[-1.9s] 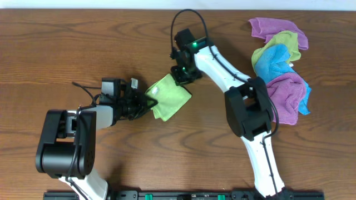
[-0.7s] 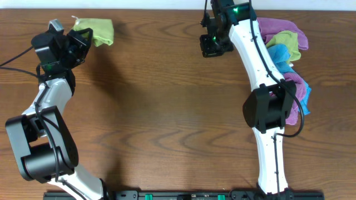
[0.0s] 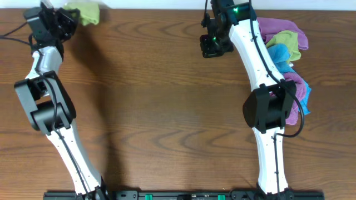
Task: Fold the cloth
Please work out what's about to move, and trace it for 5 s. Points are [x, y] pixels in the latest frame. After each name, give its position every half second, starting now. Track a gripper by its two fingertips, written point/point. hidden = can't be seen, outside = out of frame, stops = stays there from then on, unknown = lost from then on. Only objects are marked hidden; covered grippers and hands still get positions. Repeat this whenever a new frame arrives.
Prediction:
folded green cloth: [82, 13] [88, 24] [85, 25] [84, 26] [84, 26] [84, 26] [84, 26] [84, 26] [84, 26] [84, 27] [83, 31]
robot's left gripper: [79, 14]/[79, 14] [84, 28]/[84, 28] [79, 29]/[79, 28] [82, 41]/[83, 23] [63, 28]/[73, 7] [71, 45]/[99, 35] [55, 11]/[84, 6] [60, 10]/[86, 4] [75, 22]/[75, 22] [80, 33]/[80, 32] [80, 39]/[80, 39]
robot's right gripper: [206, 56]/[206, 56] [206, 57]/[206, 57] [206, 57]/[206, 57] [205, 57]/[205, 57] [204, 58]/[204, 58] [202, 35]/[229, 31] [211, 36]/[238, 31] [213, 42]/[238, 37] [214, 44]/[238, 40] [214, 42]/[238, 39] [214, 41]/[238, 38]

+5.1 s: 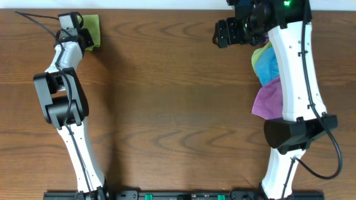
folded green cloth: [82, 32] [82, 35] [78, 39] stops
robot's left gripper: [79, 40]/[80, 40] [77, 43]/[81, 42] [54, 22]/[71, 16] [73, 26]/[74, 26] [84, 64]/[85, 64] [88, 91]/[116, 91] [87, 91]/[120, 90] [81, 103]/[115, 101] [66, 108]/[101, 108] [85, 125]/[113, 122] [85, 125]/[113, 121]
robot's right gripper: [214, 41]/[238, 38] [213, 39]/[237, 36] [213, 38]/[237, 35] [225, 36]/[226, 36] [262, 56]/[262, 56] [245, 99]/[276, 90] [244, 103]/[278, 93] stops

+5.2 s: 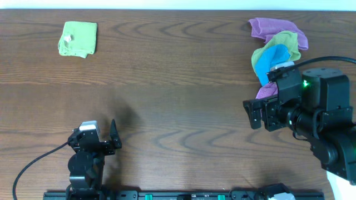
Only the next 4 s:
robot's right gripper: [244, 104]/[278, 94] [244, 104]/[278, 94] [246, 103]/[280, 93] [266, 109]/[306, 100] [264, 132]/[300, 129] [252, 140]/[283, 137] [247, 143]/[276, 140] stops

